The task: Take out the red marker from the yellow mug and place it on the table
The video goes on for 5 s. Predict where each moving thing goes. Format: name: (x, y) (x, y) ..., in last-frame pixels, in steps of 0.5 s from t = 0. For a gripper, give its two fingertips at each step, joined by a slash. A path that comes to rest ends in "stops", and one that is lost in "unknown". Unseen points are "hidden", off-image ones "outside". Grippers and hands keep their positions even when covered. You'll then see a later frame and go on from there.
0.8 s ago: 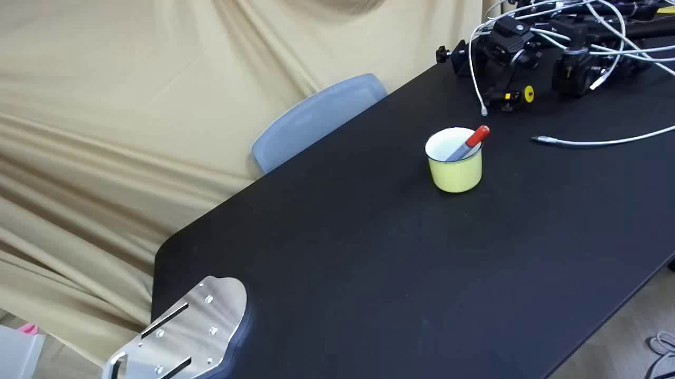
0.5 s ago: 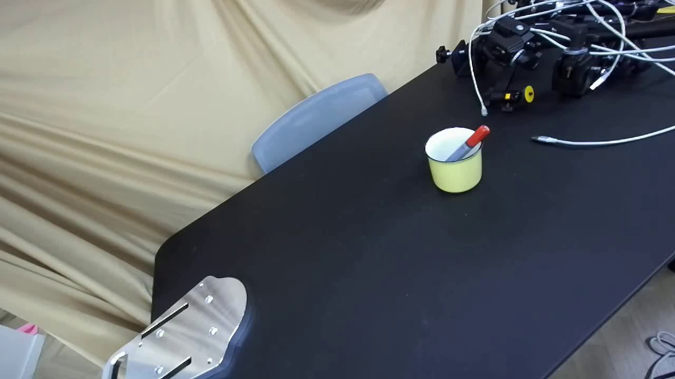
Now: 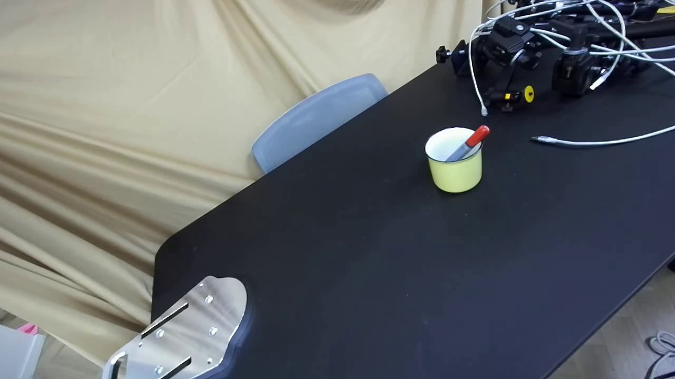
red-capped gray marker: (463, 151) (463, 151) (463, 151) (463, 151) (463, 151) (463, 151) (463, 151) (463, 152) (462, 153) (462, 145) (461, 122)
black robot gripper: outside outside outside (532, 105)/(579, 86) (521, 107)/(562, 86) (474, 122)/(511, 95) (454, 145)/(489, 116) (462, 148)/(485, 127) (472, 143)/(480, 135) (473, 135)/(479, 129) (471, 109)/(478, 104)

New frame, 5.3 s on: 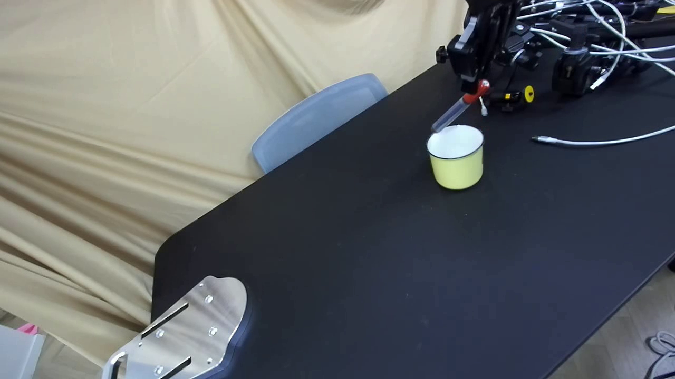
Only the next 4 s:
red-capped gray marker: (460, 106) (485, 94) (511, 82) (535, 72) (542, 101) (543, 121) (535, 133) (529, 140) (524, 147)
black robot gripper: (469, 93)/(477, 87) (497, 82)/(504, 77) (524, 71)/(531, 66) (550, 63)/(556, 58) (557, 93)/(564, 87) (559, 116)/(565, 111) (553, 132)/(560, 126) (545, 141)/(557, 128) (537, 150)/(554, 127)

